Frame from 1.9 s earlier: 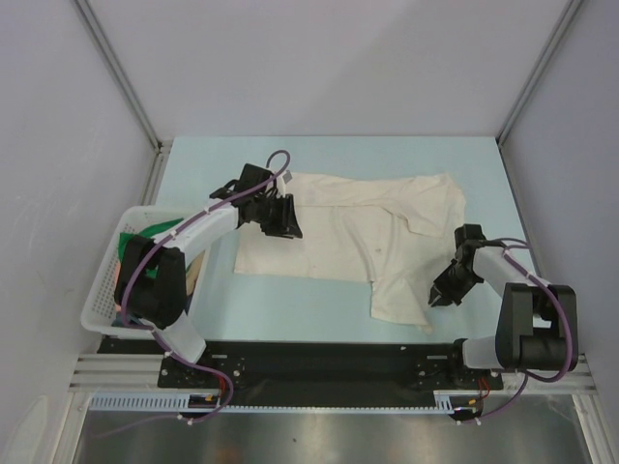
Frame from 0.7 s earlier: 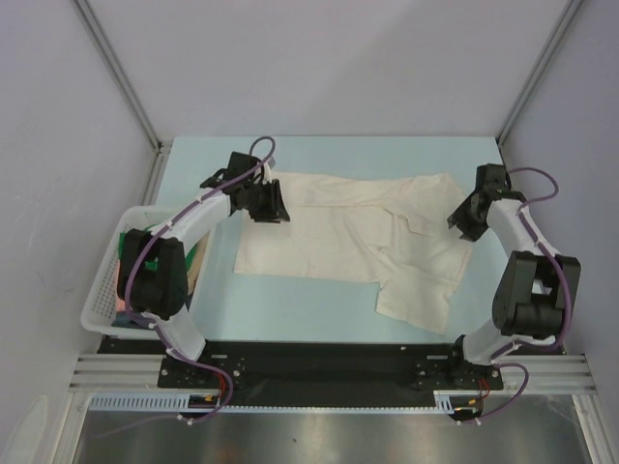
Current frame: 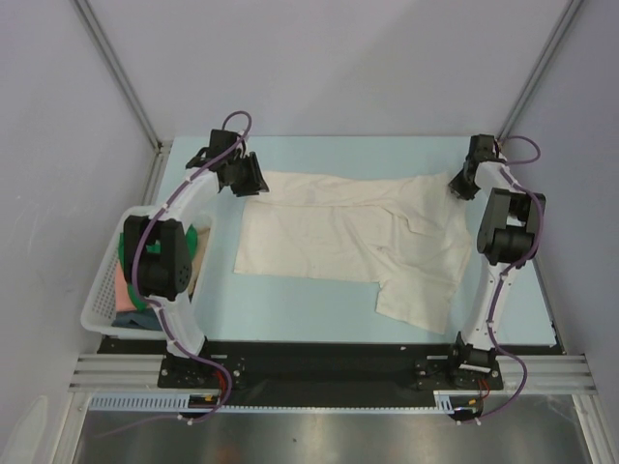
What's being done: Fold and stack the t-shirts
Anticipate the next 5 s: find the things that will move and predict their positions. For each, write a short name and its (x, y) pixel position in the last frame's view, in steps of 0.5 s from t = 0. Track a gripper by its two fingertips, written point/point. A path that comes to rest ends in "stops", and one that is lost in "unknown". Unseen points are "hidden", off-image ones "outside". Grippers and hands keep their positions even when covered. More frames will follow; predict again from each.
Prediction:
robot's left gripper: (259, 192)/(268, 190) (254, 193)/(263, 189) (254, 212)/(263, 203) (253, 206)/(259, 199) (245, 205)/(250, 199) (247, 202)/(252, 195) (249, 201)/(252, 197) (250, 192)/(250, 192) stops
robot's right gripper: (455, 193)/(460, 197) (455, 170)/(472, 182) (441, 173)/(457, 190) (429, 189)/(445, 206) (430, 201)/(446, 217) (430, 201)/(446, 218) (433, 205)/(447, 220) (441, 218)/(454, 234) (445, 227)/(450, 233) stops

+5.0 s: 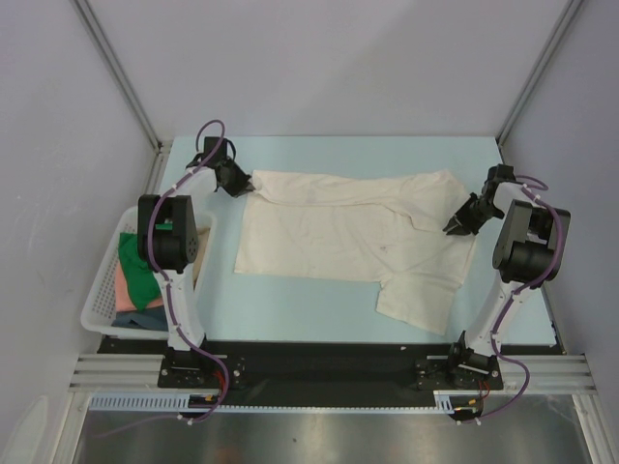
robot's right gripper: (446, 230)/(448, 233) (448, 227)/(448, 227) (447, 220)/(449, 223) (445, 221)/(450, 226) (442, 223)/(447, 229) (441, 224)/(446, 230) (440, 224)/(445, 228) (441, 221)/(441, 221) (446, 212)/(446, 212) (441, 228)/(442, 230) (437, 224)/(441, 231)

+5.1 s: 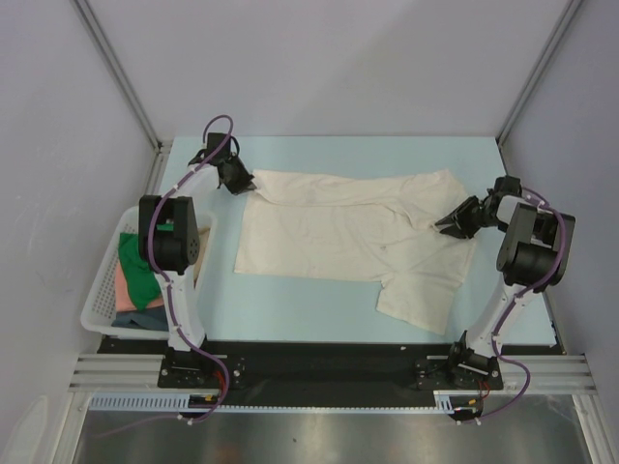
cream t-shirt: (364, 238) (364, 238) (364, 237) (363, 232) (363, 222) (362, 216) (361, 214) (362, 219) (363, 226) (363, 232) (364, 236)
robot's left gripper: (255, 188)/(255, 188) (255, 188)/(255, 188) (253, 188)/(253, 188) (247, 149)/(247, 149) (256, 138)/(256, 138) (257, 127)/(257, 127) (250, 127)/(250, 127) (251, 134)/(251, 134) (247, 156)/(247, 156) (245, 174)/(245, 174) (246, 193)/(246, 193)
robot's right gripper: (437, 225)/(441, 231) (438, 225)/(440, 233) (442, 222)/(442, 222) (458, 168)/(458, 168) (459, 129)/(459, 129) (458, 114)/(458, 114) (455, 113)/(455, 113) (451, 124)/(451, 124) (456, 135)/(456, 135) (450, 175)/(450, 175) (454, 178)/(454, 178)

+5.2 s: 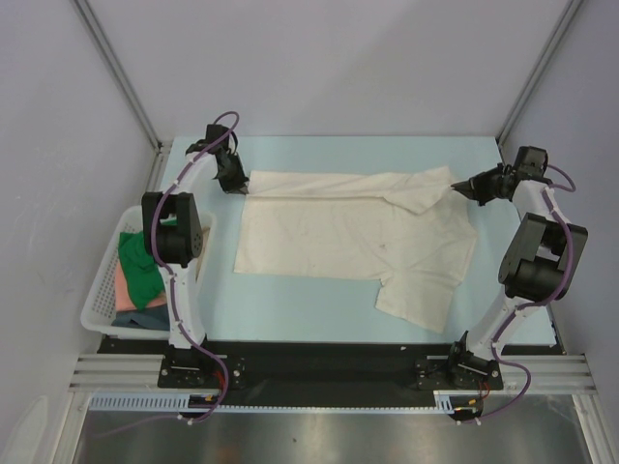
robot's left gripper: (246, 193)/(246, 193) (246, 194)/(246, 194) (246, 200)/(247, 199) (234, 207)/(252, 202) (284, 204)/(301, 201) (282, 205)/(299, 202) (282, 205)/(299, 202) (282, 205)/(299, 202) (284, 206)/(300, 203) (283, 210)/(299, 207) (278, 217)/(294, 213)
robot's right gripper: (454, 187)/(454, 187) (451, 190)/(451, 190) (448, 193)/(449, 194) (437, 198)/(455, 215) (413, 216)/(425, 233) (413, 215)/(418, 224) (413, 198)/(419, 208) (410, 173)/(416, 188) (406, 183)/(414, 195) (404, 206)/(404, 206) (403, 210)/(403, 211)

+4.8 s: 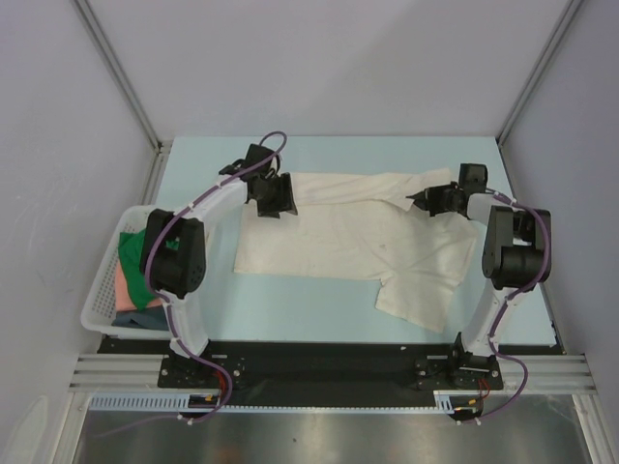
robot's left gripper: (280, 216)/(296, 213) (279, 217)/(294, 214) (274, 200)/(290, 196) (272, 179)/(283, 173) (265, 182)/(274, 176) (263, 185)/(272, 178) (263, 183)/(271, 176) (251, 174)/(264, 166) (254, 190)/(265, 186) (252, 206)/(263, 201) (249, 206)/(262, 201)
robot's right gripper: (408, 199)/(408, 199) (396, 222)/(396, 227) (437, 174)/(452, 194) (443, 173)/(458, 185) (443, 160)/(456, 171) (438, 166)/(448, 176) (447, 174)/(447, 174) (457, 161)/(469, 173) (444, 205)/(452, 214) (441, 221)/(450, 229) (441, 226)/(448, 233)

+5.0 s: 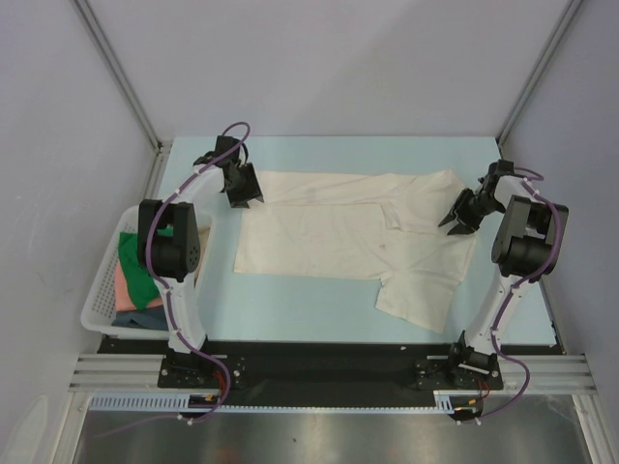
robot's left gripper: (249, 206)/(262, 201) (247, 206)/(259, 201) (244, 206)/(257, 202) (240, 205)/(254, 202) (247, 201)/(256, 198) (247, 203)/(256, 200) (251, 194)/(251, 194) (249, 196)/(249, 196) (249, 197)/(249, 197) (238, 200)/(255, 196) (260, 183)/(271, 178)
robot's right gripper: (440, 226)/(448, 233) (438, 227)/(443, 232) (440, 228)/(440, 228) (437, 225)/(437, 225) (439, 225)/(439, 225) (440, 224)/(440, 224) (441, 223)/(441, 223) (442, 229)/(442, 229) (443, 240)/(443, 240) (456, 190)/(467, 203) (450, 170)/(458, 182)

